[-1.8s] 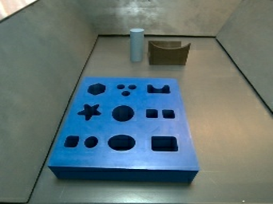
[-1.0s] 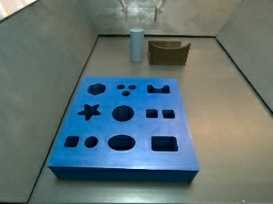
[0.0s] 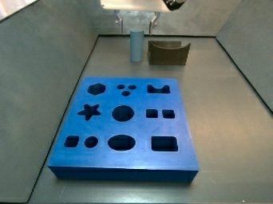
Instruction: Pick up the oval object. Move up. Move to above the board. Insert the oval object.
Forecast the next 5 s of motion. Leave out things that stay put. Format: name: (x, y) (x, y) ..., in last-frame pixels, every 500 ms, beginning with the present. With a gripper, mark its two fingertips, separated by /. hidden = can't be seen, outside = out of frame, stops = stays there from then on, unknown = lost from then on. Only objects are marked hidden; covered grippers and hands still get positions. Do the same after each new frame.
light blue oval peg: (137, 45) (135, 45) (135, 45) (134, 43) (134, 36) (134, 19) (135, 3) hidden hidden hidden hidden
gripper: (150, 35)/(124, 34) (142, 42)/(131, 42) (142, 42)/(131, 42) (141, 44)/(129, 43) (141, 32)/(129, 32) (142, 16)/(129, 16) outside outside outside outside outside

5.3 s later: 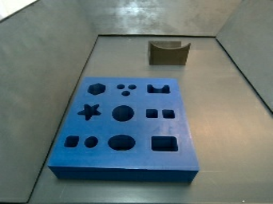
light blue oval peg: hidden (137, 0) (133, 46) (128, 77) (123, 101) (118, 111) (117, 114) (117, 115) (120, 118) (124, 120) (118, 121)
gripper: outside outside (152, 43)/(119, 40) (148, 84)/(117, 80) (137, 98)/(109, 94) (134, 110)/(107, 106) (132, 110)/(106, 106) (130, 114)/(105, 110) (137, 116)/(112, 112) (139, 119)/(115, 114) (134, 122)/(111, 118)

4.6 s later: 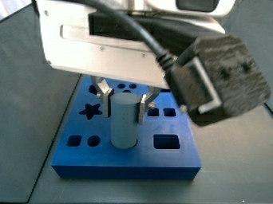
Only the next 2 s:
light blue oval peg: (125, 120) (116, 121) (108, 123) (105, 125) (102, 128)
blue board with shaped holes: (127, 125) (121, 124) (116, 123) (114, 125) (112, 126)
gripper: (138, 120)/(115, 115) (132, 123)/(110, 119) (123, 130)/(102, 126) (114, 138)/(93, 134) (125, 135)/(104, 132)

